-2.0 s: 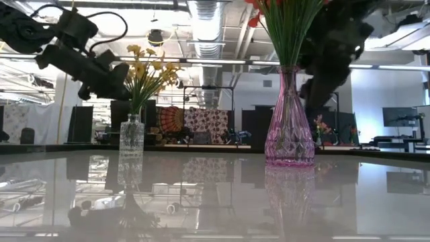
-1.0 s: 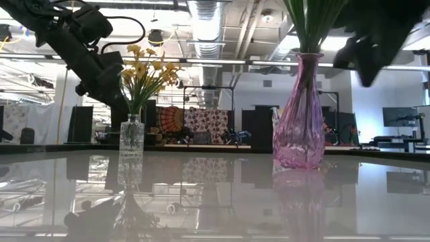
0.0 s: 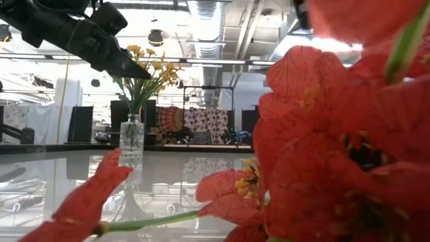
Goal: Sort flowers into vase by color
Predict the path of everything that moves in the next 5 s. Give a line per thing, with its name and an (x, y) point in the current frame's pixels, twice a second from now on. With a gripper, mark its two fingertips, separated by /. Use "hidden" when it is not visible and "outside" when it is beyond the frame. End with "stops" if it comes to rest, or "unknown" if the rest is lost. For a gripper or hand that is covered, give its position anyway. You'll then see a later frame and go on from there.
pink glass vase: hidden hidden hidden hidden (357, 104) (329, 93) (319, 108) (309, 122) stops
bunch of red flowers: (329, 148) (329, 148) (336, 145) (336, 131) (306, 24) (325, 17) (311, 28) (298, 39) (304, 42) (307, 43) (307, 43)
robot's right gripper: (347, 16)/(316, 24) (362, 135)/(313, 124) (347, 168)/(298, 158) (366, 167)/(330, 164) (354, 86)/(330, 90) (319, 52)/(309, 58) (306, 82)/(297, 85) (296, 92)/(288, 95) (295, 95)/(280, 107) (306, 102)/(287, 116) (319, 118)/(298, 127)

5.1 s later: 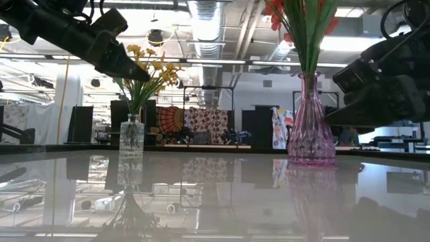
pale blue tulip: hidden hidden hidden hidden hidden hidden hidden hidden hidden (193, 58) (176, 75)
robot's left gripper: (150, 79)/(150, 78) (150, 79)/(151, 78) (151, 79)/(152, 78) (150, 82)/(149, 81) (150, 82)/(148, 80) (149, 82)/(147, 80) (151, 79)/(149, 76) (141, 95)/(139, 92) (106, 123)/(110, 124) (103, 124)/(107, 125) (101, 123)/(106, 126)
robot's right gripper: (322, 121)/(300, 131) (347, 130)/(319, 141) (401, 89)/(357, 114) outside outside outside outside outside (220, 37)/(220, 37) (192, 57)/(192, 57) (182, 70)/(182, 70)

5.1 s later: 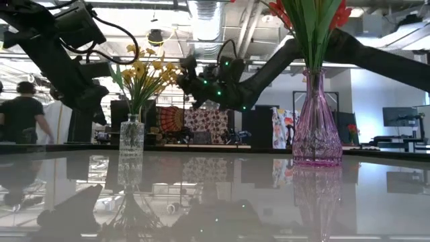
clear glass vase: (132, 135) (131, 135) (130, 135) (131, 135) (135, 135) (139, 135) stops
pale blue tulip: (173, 78) (169, 75) (165, 73) (162, 72) (161, 73) stops
robot's left gripper: (100, 121)/(106, 124) (109, 118)/(114, 121) (108, 119)/(113, 122) (109, 120)/(113, 123) (109, 120)/(113, 123) (108, 120)/(113, 123) (108, 120)/(113, 123) (105, 124)/(109, 126) (115, 123)/(118, 123) (130, 71)/(128, 66) (123, 82)/(121, 77)
robot's right gripper: (178, 73)/(178, 73) (172, 66)/(172, 66) (168, 66)/(168, 66) (160, 79)/(160, 79) (154, 84)/(154, 84) (151, 91)/(153, 93) (152, 76)/(154, 86) (164, 91)/(167, 100) (215, 75)/(217, 81) (258, 57)/(258, 61) (290, 80)/(289, 81)

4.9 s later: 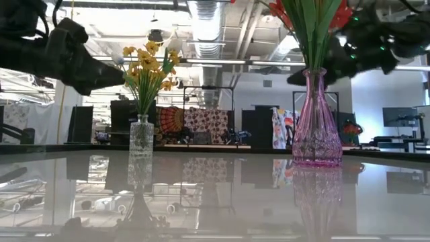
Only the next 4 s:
robot's left gripper: (124, 80)/(123, 75) (123, 80)/(119, 75) (112, 65)/(108, 59) (115, 73)/(114, 68) stops
robot's right gripper: (285, 77)/(285, 79) (301, 86)/(301, 87) (322, 93)/(322, 93) (327, 84)/(326, 85) stops

